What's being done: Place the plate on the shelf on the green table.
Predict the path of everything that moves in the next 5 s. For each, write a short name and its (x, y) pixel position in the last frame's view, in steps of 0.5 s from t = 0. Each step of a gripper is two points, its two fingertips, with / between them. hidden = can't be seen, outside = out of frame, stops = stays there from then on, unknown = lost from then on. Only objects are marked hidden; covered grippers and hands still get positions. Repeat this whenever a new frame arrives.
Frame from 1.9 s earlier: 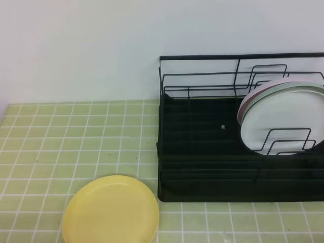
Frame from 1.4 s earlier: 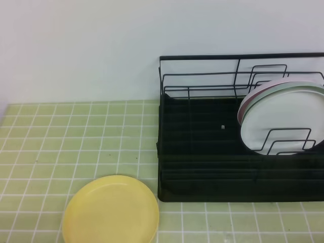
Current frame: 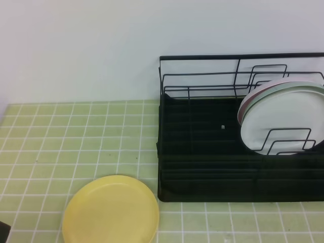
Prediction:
left gripper: (8, 231)/(5, 227) (13, 233)/(8, 228) (27, 236)/(20, 230) (37, 236)/(27, 229) (58, 242)/(53, 236) (55, 239)/(52, 223) (61, 221)/(59, 204) (66, 190)/(63, 182) (68, 187)/(66, 180) (76, 194)/(76, 188) (81, 198)/(80, 194)

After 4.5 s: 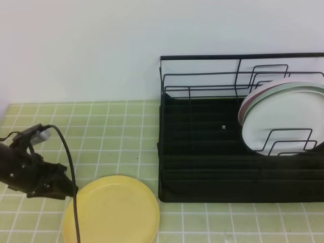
yellow plate: (111, 213) (114, 210) (117, 208) (108, 196) (107, 179) (153, 183) (178, 179) (194, 170) (210, 170) (227, 177) (245, 165)
left gripper: (76, 194)/(76, 188) (81, 198)/(80, 194) (84, 203)/(83, 199) (69, 184)/(68, 180) (64, 161)/(64, 154) (108, 157)/(107, 150) (129, 151)/(127, 145) (140, 144)/(139, 138) (153, 143)/(153, 137) (173, 145)/(172, 138) (211, 119)/(211, 110)
right gripper: outside outside outside outside outside (309, 226)/(315, 219) (296, 208)/(301, 204) (279, 185)/(285, 185) (269, 170)/(274, 173) (272, 166)/(277, 169) (287, 152)/(291, 154)

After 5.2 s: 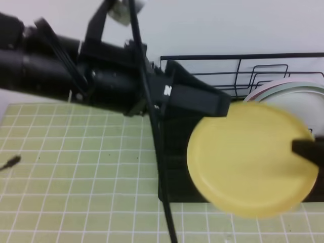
yellow plate: (253, 159) (296, 117) (321, 102) (316, 97) (304, 103) (295, 117) (291, 123) (297, 134) (291, 134) stops
left gripper: (226, 109)/(227, 99) (180, 102)/(181, 93) (143, 124)/(148, 112) (128, 155)/(137, 142) (126, 165)/(136, 153) (127, 164)/(136, 152) (127, 165)/(136, 152) (126, 168)/(136, 156) (126, 166)/(135, 152) (124, 161)/(128, 141) (124, 163)/(124, 141)
right gripper: (293, 146)/(296, 148) outside outside outside outside outside (319, 136)/(322, 134) (316, 128)/(322, 127) outside outside outside

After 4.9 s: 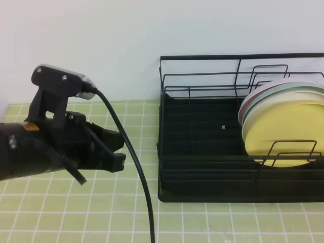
left gripper: (124, 163)/(124, 141) (125, 162)/(125, 141) (108, 156)/(105, 135) (79, 147)/(69, 123) (19, 198)/(14, 190) outside outside outside outside outside outside

